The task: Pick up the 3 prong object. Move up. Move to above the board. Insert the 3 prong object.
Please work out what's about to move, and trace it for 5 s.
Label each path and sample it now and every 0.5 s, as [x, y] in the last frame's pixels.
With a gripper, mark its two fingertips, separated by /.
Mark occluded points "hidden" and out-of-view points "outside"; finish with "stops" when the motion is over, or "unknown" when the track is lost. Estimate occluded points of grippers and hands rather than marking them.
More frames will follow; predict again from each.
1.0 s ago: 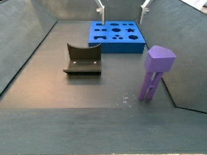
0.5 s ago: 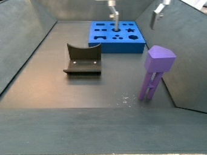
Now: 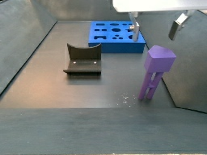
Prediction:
purple three-prong object: [157, 69] [157, 69] [158, 69] [160, 68] [161, 67] [162, 64] [162, 61] [168, 53] [181, 36] [184, 18] [157, 6]
gripper: [137, 40]/[168, 38] [142, 50]/[174, 48] [145, 61]/[178, 57] [144, 66]/[177, 62] [153, 65]/[168, 63] [152, 66]/[168, 64] [151, 63]/[166, 61] [158, 47]/[175, 46] [177, 27]/[198, 28] outside outside

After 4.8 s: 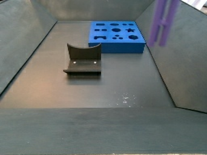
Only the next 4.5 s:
purple three-prong object: [167, 8] [142, 3] [128, 1] [126, 1] [124, 1] [122, 4] [122, 10] [122, 15] [121, 17] [120, 22]
gripper: outside outside outside outside outside outside outside [117, 6]/[127, 6] [116, 7]/[126, 7] [116, 14]/[125, 14]

